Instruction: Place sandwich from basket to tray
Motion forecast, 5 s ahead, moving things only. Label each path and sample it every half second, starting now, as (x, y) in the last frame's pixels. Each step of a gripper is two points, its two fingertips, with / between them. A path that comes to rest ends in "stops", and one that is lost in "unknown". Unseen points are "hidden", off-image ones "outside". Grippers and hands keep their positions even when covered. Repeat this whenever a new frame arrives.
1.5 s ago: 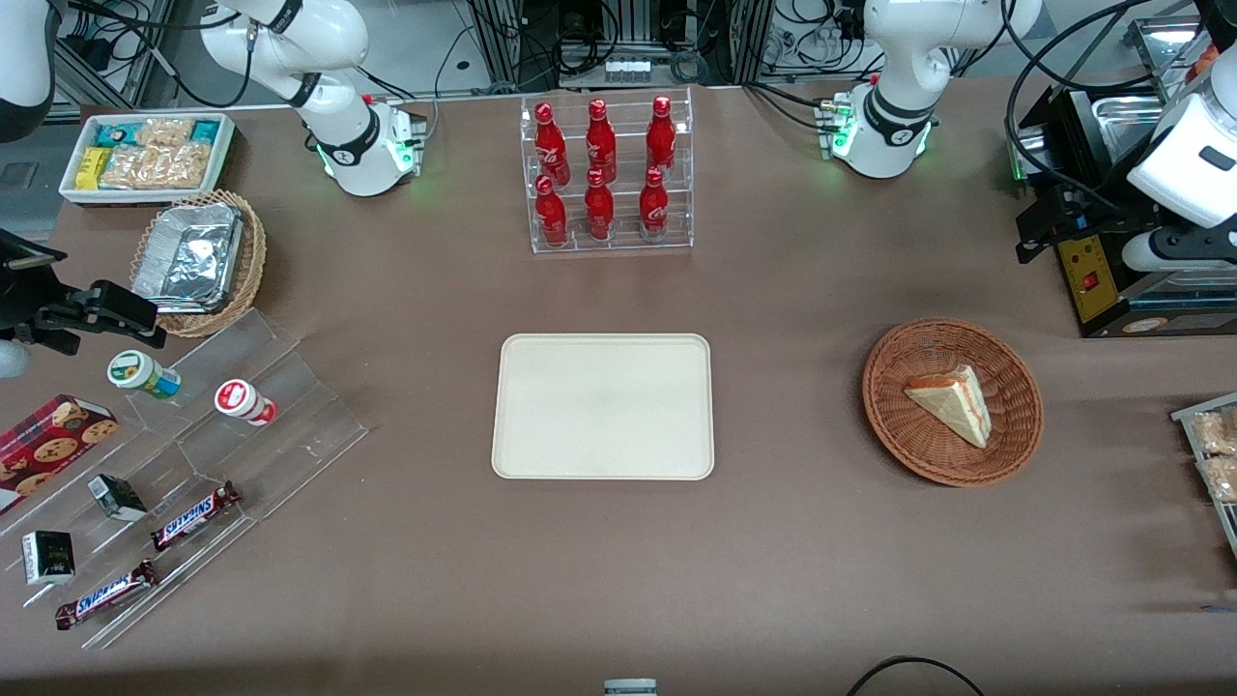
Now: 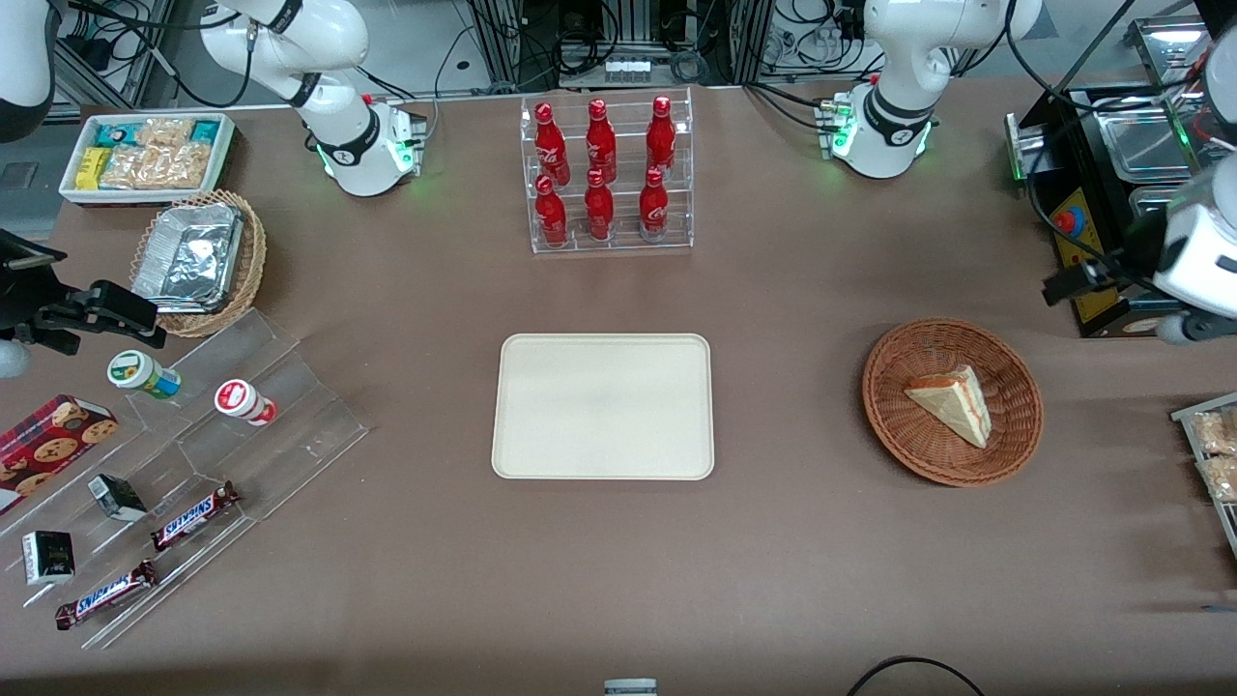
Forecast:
triangular sandwich: (955, 402) (955, 402) (955, 402) (955, 402) (955, 402) (954, 402) (950, 402) (912, 398) (848, 390) (737, 389) (681, 390)
gripper: (1051, 299)/(1122, 278) (1041, 348)/(1091, 316) (1009, 393)/(1038, 350) (977, 417)/(999, 372) (963, 414)/(984, 371) (954, 414)/(971, 373) (947, 410)/(957, 391) (913, 400)/(930, 385) (840, 380)/(861, 370) (740, 372)/(762, 369) (664, 370)/(685, 371)

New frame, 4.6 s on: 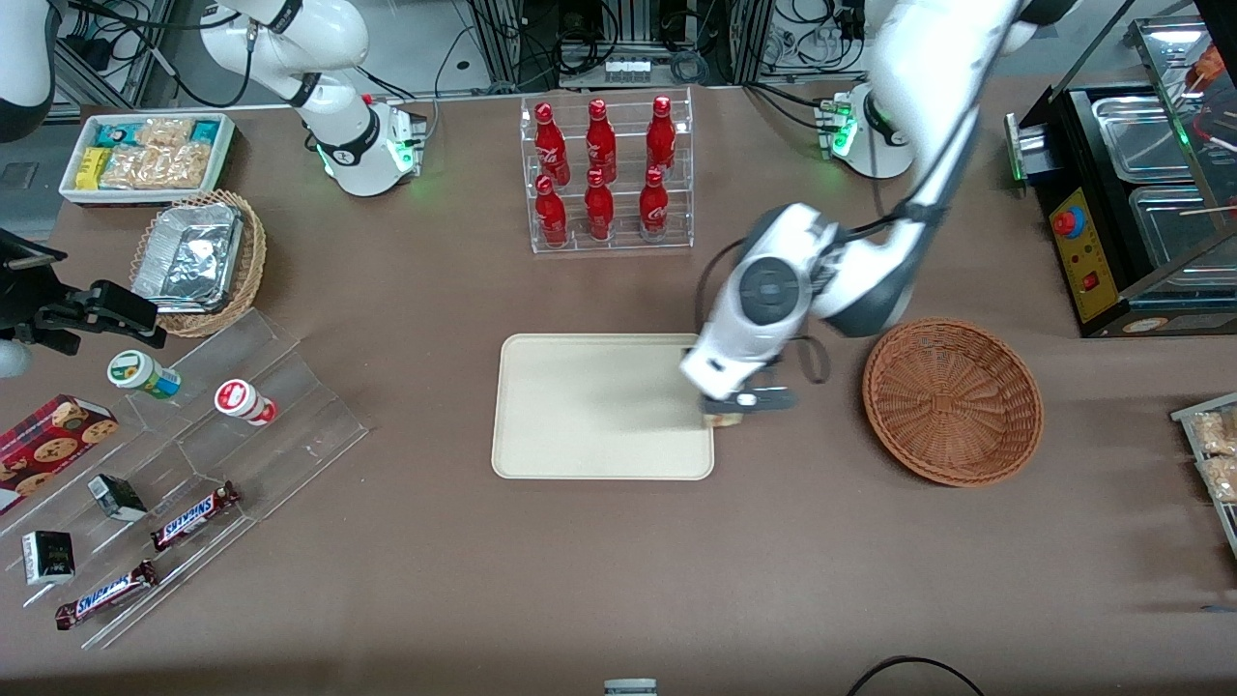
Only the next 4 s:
triangular sandwich: (717, 389) (674, 390) (676, 405) stops
gripper: (717, 372)/(740, 370) (665, 374)/(687, 375) (672, 398)/(693, 397) (673, 403)/(698, 402) (698, 420)/(754, 412) (858, 427)/(920, 407) (963, 388)/(1029, 370) (1015, 319)/(1087, 306) (1040, 269)/(1122, 264)

